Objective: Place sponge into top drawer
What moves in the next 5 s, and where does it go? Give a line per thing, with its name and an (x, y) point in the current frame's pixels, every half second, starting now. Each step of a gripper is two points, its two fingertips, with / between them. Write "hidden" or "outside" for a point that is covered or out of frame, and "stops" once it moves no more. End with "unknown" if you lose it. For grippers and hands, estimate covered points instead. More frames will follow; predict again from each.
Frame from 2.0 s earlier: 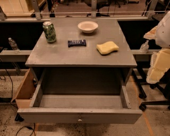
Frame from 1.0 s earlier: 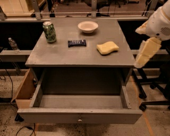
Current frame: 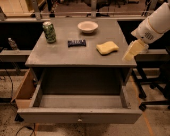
yellow sponge: (107, 48) (107, 48) (107, 48) (107, 48) (107, 47) (108, 47) (107, 47) (107, 44) (110, 42) (111, 53) (111, 60)
robot gripper with yellow fingers: (125, 61)/(124, 56) (119, 59)/(119, 54) (113, 56)/(113, 51) (109, 55)/(110, 49) (108, 55)/(109, 48) (107, 54)/(107, 47) (106, 54)/(107, 47) (107, 51)/(107, 44) (110, 50)/(110, 43) (110, 62)/(110, 55) (109, 69)/(109, 62)

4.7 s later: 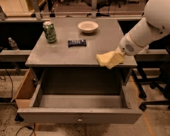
yellow sponge: (110, 58) (111, 60) (111, 67) (109, 77) (105, 84) (101, 88) (101, 89) (101, 89) (100, 88) (100, 94) (99, 100)
robot gripper with yellow fingers: (108, 67)/(108, 60) (110, 69)/(110, 62) (110, 77)/(110, 70) (108, 87)/(108, 80) (104, 95)/(104, 87) (101, 97)/(100, 90) (100, 98)/(99, 91) (100, 98)/(100, 91) (99, 98)/(99, 90) (98, 101)/(98, 94) (97, 104)/(97, 98)

